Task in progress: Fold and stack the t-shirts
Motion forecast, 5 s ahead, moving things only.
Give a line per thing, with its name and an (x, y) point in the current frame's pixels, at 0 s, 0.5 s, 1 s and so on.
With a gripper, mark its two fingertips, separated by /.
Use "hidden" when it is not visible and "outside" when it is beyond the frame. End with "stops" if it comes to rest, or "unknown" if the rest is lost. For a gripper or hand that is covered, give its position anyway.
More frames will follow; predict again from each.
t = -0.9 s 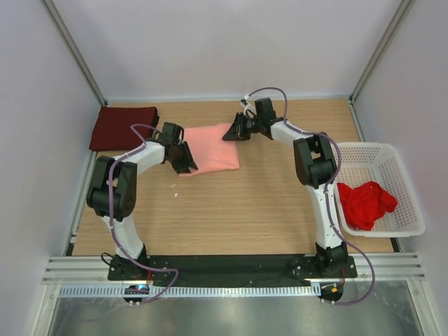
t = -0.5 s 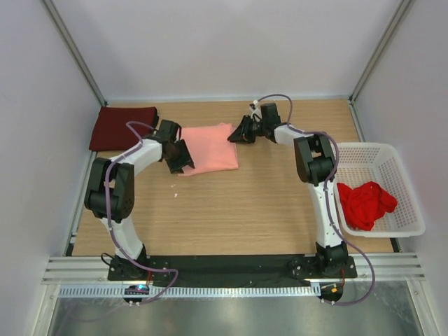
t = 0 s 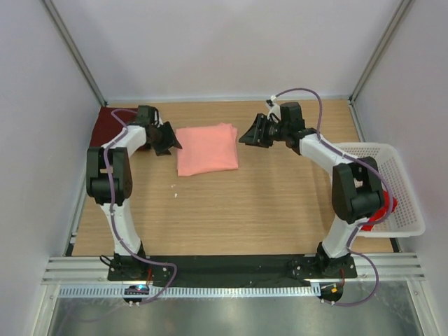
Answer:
folded pink t-shirt: (207, 149) (207, 149) (208, 151) (208, 153) (182, 147) (162, 139) (146, 134) (130, 129) stops
robot's left gripper: (172, 153)/(182, 147) (175, 147)/(184, 143) (180, 146)/(184, 144) (183, 150)/(183, 150) (165, 129)/(165, 129) (139, 114)/(139, 114) (106, 99)/(107, 99) (100, 118)/(117, 117) (126, 122)/(140, 119) (141, 146)/(148, 143) (153, 135)/(163, 133)
robot's right gripper: (239, 141)/(245, 143) (242, 152)/(248, 153) (242, 153)/(248, 154) (244, 149)/(250, 150) (245, 149)/(251, 150) (247, 149)/(253, 150) (246, 151)/(253, 153) (246, 154)/(252, 156) (250, 153)/(258, 155) (252, 153)/(260, 155) (255, 153)/(273, 157)

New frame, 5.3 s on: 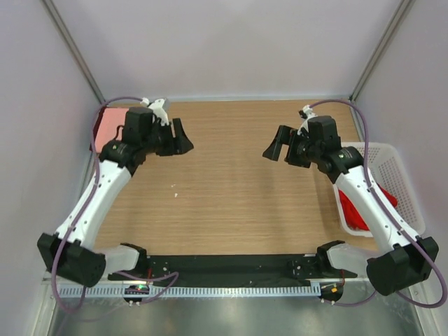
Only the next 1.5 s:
robot's left gripper: (178, 147)/(192, 145) (184, 165)/(202, 163) stops
robot's right gripper: (264, 154)/(285, 159) (273, 168)/(295, 173) (277, 166)/(299, 171) (279, 166)/(302, 171)

